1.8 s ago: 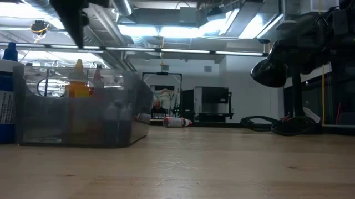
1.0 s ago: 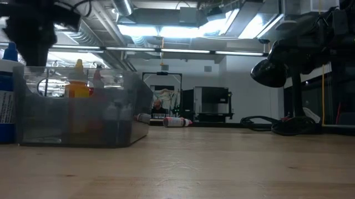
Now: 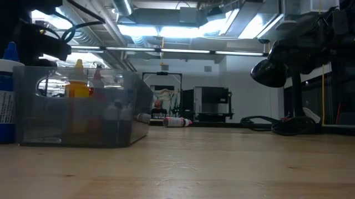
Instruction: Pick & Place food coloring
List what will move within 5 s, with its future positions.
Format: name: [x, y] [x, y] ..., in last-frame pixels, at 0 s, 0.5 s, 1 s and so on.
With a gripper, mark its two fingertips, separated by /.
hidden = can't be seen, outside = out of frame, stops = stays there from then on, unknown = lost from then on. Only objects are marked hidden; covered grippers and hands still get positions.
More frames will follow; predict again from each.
small dark dropper bottle: hidden hidden hidden hidden [52, 48] [94, 24] [114, 61] [114, 91] [113, 112] [113, 117] [113, 117]
robot's left gripper: [27, 107]/[7, 109] [28, 113]/[8, 115] [20, 114]/[9, 115] [20, 105]/[18, 105] [52, 39]/[51, 37] [94, 21]/[93, 20] [115, 55]/[114, 54] [114, 85]/[113, 84] [112, 105]/[111, 105] [109, 113]/[107, 114] [112, 99]/[106, 98]

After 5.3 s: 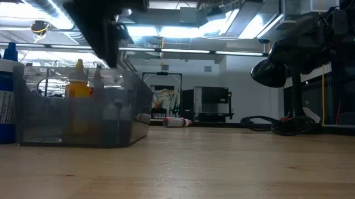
small dark dropper bottle: hidden hidden hidden hidden hidden hidden hidden hidden hidden [76, 32] [100, 86]
robot's left gripper: [113, 67]/[104, 60] [56, 31]/[43, 17] outside outside outside outside outside outside outside [80, 31]/[77, 28] [100, 78]/[98, 77]

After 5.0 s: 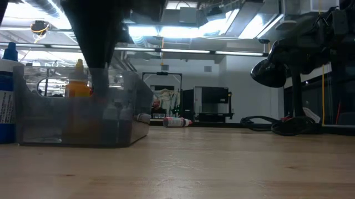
small dark dropper bottle: [100, 86] [109, 120] [110, 122] stops
robot's left gripper: [100, 78]/[98, 77] [107, 104]/[106, 104] [108, 108]/[103, 108] [109, 107]/[102, 107] [127, 52]/[122, 46] [158, 20]/[158, 13] [169, 34]/[170, 31] [165, 47]/[170, 46] [170, 73]/[178, 74] [163, 95]/[170, 97] [135, 92]/[141, 94]

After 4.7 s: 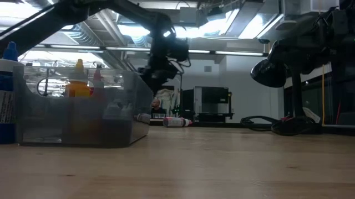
purple food coloring bottle: hidden hidden hidden hidden hidden hidden [113, 42] [104, 26] [88, 53] [72, 80] [59, 101]
robot's left gripper: [146, 94]/[152, 97] [135, 91]/[142, 93] [118, 96]/[124, 98] [116, 103]/[121, 105] [115, 102]/[117, 103] [117, 84]/[119, 84] [101, 30]/[102, 25] [104, 2]/outside [87, 33]/[85, 27] [69, 59]/[66, 57] [58, 79]/[53, 78]

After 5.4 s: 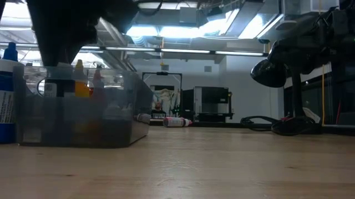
purple food coloring bottle: [60, 99] [69, 98] stops
blue food coloring bottle: [7, 97] [7, 97] [7, 97] [7, 97] [7, 97] [5, 92] [3, 84] [21, 23] [90, 4] [102, 27] [97, 54]
robot's left gripper: [60, 74]/[51, 69] [68, 40]/[63, 30] [28, 24]/[14, 10] [19, 53]/outside [25, 73]/outside [29, 80]/outside [9, 73]/outside [19, 8]/outside outside [99, 15]/[96, 5] [93, 37]/[89, 31]

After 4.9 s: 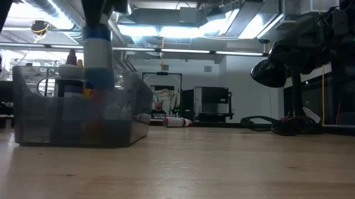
blue food coloring bottle: [98, 51] [90, 64] [79, 76] [62, 88] [55, 95] [58, 97] stops
robot's left gripper: [95, 34]/[92, 27] [88, 46]/[84, 41] [77, 60]/[72, 56] [67, 58]/[60, 54] [54, 68]/[44, 64] [63, 55]/[47, 45] [85, 10]/outside [97, 0]/outside outside [114, 19]/[124, 15] [140, 53]/[148, 52]
robot's right gripper: [278, 41]/[273, 55] [278, 41]/[273, 55] [278, 41]/[273, 56] [278, 41]/[273, 55] [278, 41]/[273, 55] [278, 41]/[273, 56] [278, 41]/[273, 55] [278, 41]/[273, 55] [278, 41]/[273, 56] [278, 41]/[273, 55] [278, 34]/[274, 55]

